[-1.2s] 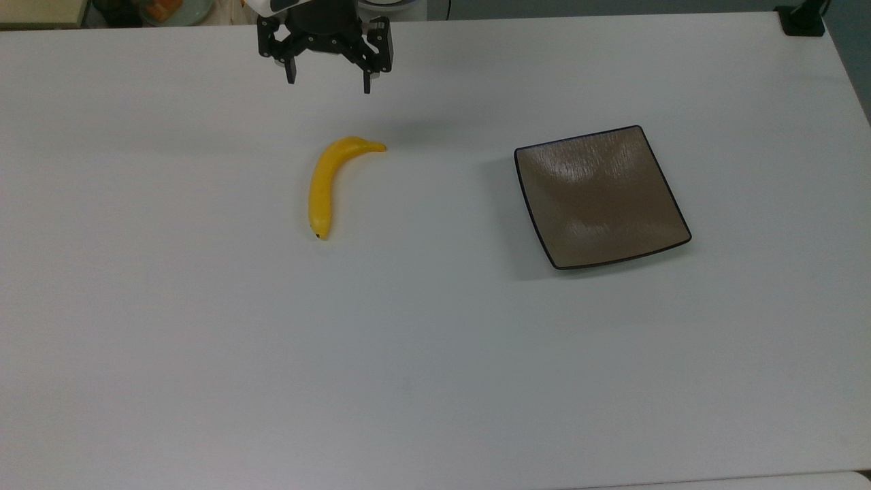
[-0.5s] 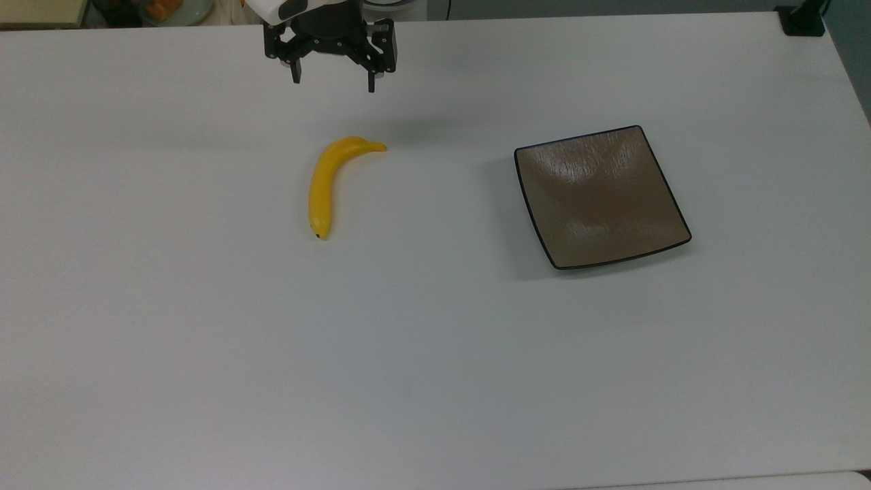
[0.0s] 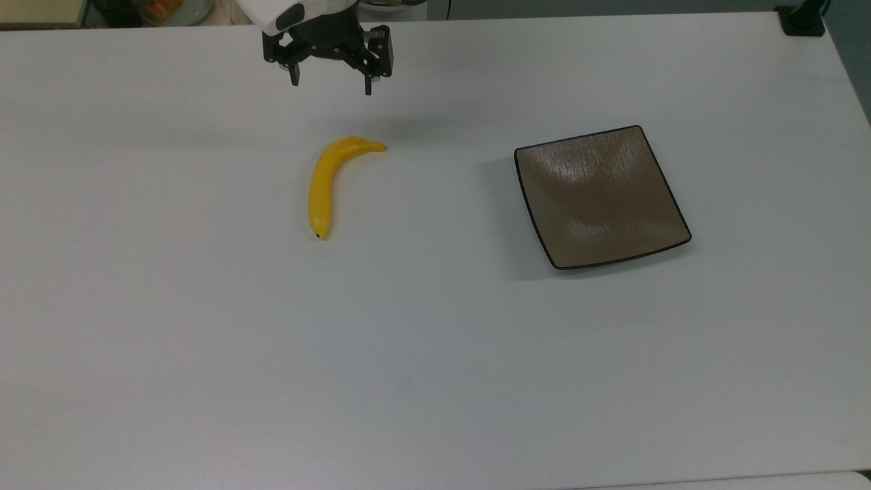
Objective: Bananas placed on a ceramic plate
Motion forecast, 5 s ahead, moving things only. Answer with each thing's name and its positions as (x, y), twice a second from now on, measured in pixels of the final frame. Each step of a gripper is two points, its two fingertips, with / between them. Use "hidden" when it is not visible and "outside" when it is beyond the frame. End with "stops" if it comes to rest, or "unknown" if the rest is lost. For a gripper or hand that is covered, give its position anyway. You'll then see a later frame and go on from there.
yellow banana: (332, 174) (332, 174) (332, 174) (332, 174) (332, 174) (332, 174) (331, 176) (330, 176) (370, 170) (446, 164) (534, 167)
gripper: (300, 82)/(366, 90) (302, 107)/(364, 115) (301, 138)/(359, 147) (298, 159)/(352, 172) (299, 162)/(350, 176) (318, 171)/(337, 177) (319, 172)/(335, 177) (314, 177)/(332, 182) (351, 165)/(369, 170) (430, 162)/(449, 166) (510, 163)/(530, 167)

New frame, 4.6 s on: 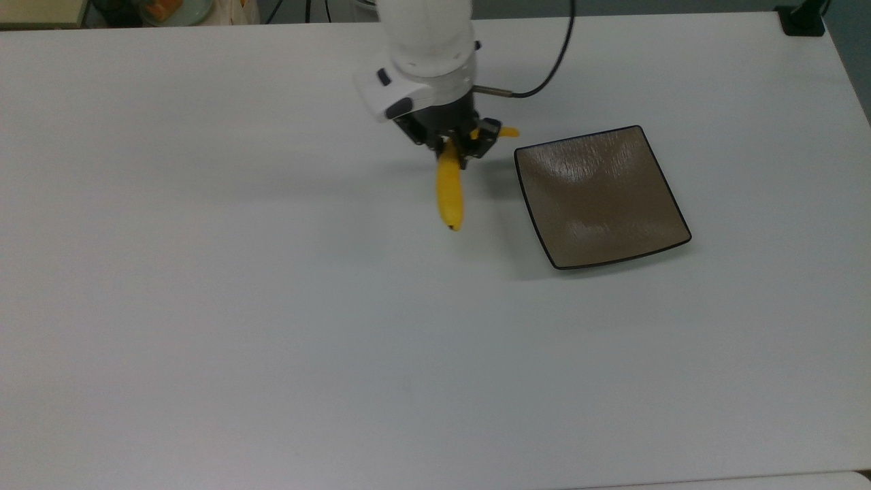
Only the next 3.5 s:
yellow banana: (460, 163) (544, 169) (571, 184) (592, 196) (604, 200) stops
gripper: (445, 160)/(464, 164) (528, 168)/(547, 171) (567, 169)/(603, 173) (551, 169)/(615, 171) (470, 161)/(533, 156) (360, 128)/(426, 125) (301, 84)/(371, 86) (302, 88)/(370, 87)

